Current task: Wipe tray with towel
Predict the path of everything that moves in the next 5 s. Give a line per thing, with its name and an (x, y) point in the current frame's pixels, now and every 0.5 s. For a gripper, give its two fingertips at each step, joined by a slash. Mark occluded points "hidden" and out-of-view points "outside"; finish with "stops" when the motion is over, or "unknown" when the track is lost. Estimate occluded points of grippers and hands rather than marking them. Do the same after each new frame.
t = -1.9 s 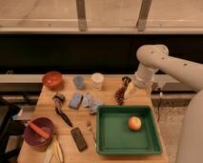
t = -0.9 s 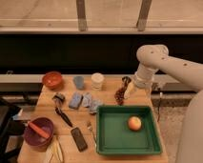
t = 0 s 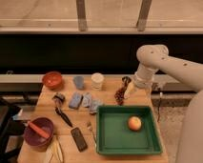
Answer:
light blue towel: (92, 103) (92, 103) (92, 103) (92, 103) (92, 103) (92, 103) (92, 104) (92, 104) (91, 105) (95, 99) (101, 92)
robot's right gripper: (128, 97)/(148, 97) (128, 96)/(148, 95) (112, 92)/(130, 87) (91, 94)/(107, 85) (91, 94)/(107, 85) (84, 101)/(100, 92) (83, 106)/(98, 97) (87, 107)/(100, 100) (91, 106)/(95, 104) (94, 101)/(95, 101) (100, 92)/(101, 91)

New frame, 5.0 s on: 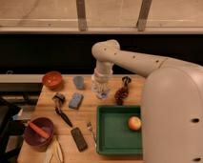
light blue towel: (101, 92) (109, 108) (114, 123) (114, 123) (116, 134) (120, 133) (116, 130) (115, 136) (121, 139) (119, 132) (114, 135)
robot's right gripper: (100, 92)/(101, 91) (110, 103)/(111, 102) (115, 121)/(116, 120) (114, 121)/(116, 120) (116, 132)/(117, 132) (120, 133)/(122, 133) (118, 129)/(119, 128) (114, 132)/(115, 132) (122, 141)/(123, 141) (120, 128)/(121, 128) (114, 131)/(115, 130)

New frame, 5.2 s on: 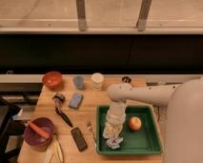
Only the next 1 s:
light blue towel: (113, 140) (115, 133) (118, 127)
robot's right gripper: (113, 136)/(115, 136) (117, 139)/(118, 139) (119, 127)/(120, 127)

